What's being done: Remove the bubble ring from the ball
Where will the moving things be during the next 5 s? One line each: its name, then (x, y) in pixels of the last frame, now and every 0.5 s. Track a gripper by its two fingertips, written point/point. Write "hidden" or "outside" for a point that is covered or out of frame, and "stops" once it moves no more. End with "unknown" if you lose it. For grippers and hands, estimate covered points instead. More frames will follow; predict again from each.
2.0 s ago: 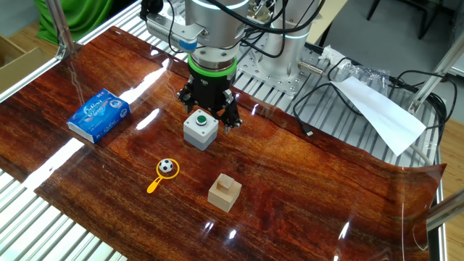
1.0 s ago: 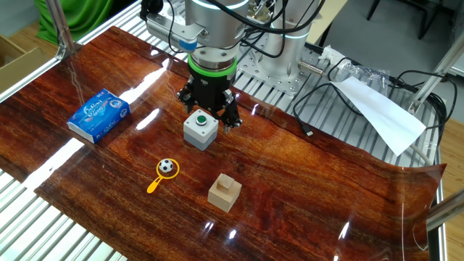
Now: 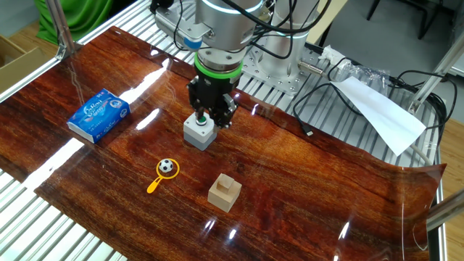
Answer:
gripper: (216, 130)/(201, 118) (209, 125)/(208, 124) (209, 125)/(209, 125) (208, 124)/(208, 124) (198, 126)/(198, 126) (192, 131)/(192, 131) (186, 137)/(186, 137) (181, 142)/(181, 142) (176, 149)/(176, 149) (169, 153)/(169, 153) (162, 157)/(162, 157)

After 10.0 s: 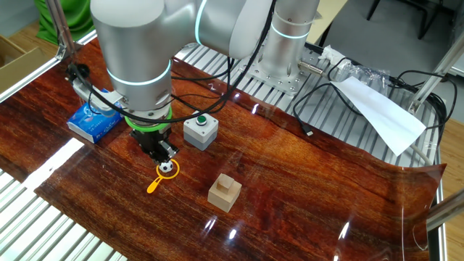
gripper: (158, 162)/(158, 162) (158, 163)/(158, 163) (156, 167)/(156, 167) (154, 173)/(153, 172) (157, 182)/(151, 178) (156, 184)/(150, 180) (156, 186)/(150, 182) stops

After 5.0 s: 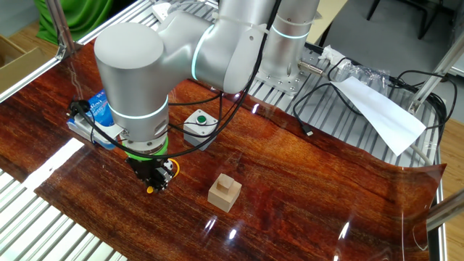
orange bubble ring with handle: (163, 175) (163, 175) (163, 175) (163, 175) (163, 175) (163, 175) (163, 174) (163, 172) (163, 171) (163, 170) (160, 166)
gripper: (156, 189)/(150, 185) (156, 189)/(151, 185) (156, 190)/(150, 186) (155, 189)/(151, 186) (155, 189)/(151, 186) (155, 188)/(151, 185) (156, 185)/(152, 183) (155, 184)/(151, 181) (156, 183)/(151, 180) (155, 182)/(151, 179) (153, 179)/(149, 176)

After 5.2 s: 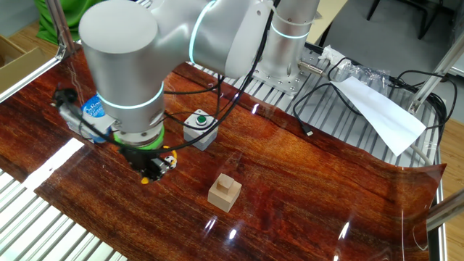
orange bubble ring with handle: (160, 165) (149, 163) (140, 161) (137, 159) (136, 160) (136, 161) stops
gripper: (151, 179)/(147, 176) (137, 179)/(133, 177) (131, 176)/(127, 174) (129, 173)/(125, 171) (129, 174)/(125, 172) (129, 175)/(124, 173) (130, 175)/(125, 173) (130, 175)/(125, 173) (131, 176)/(124, 173) (133, 176)/(121, 170) (132, 175)/(119, 168)

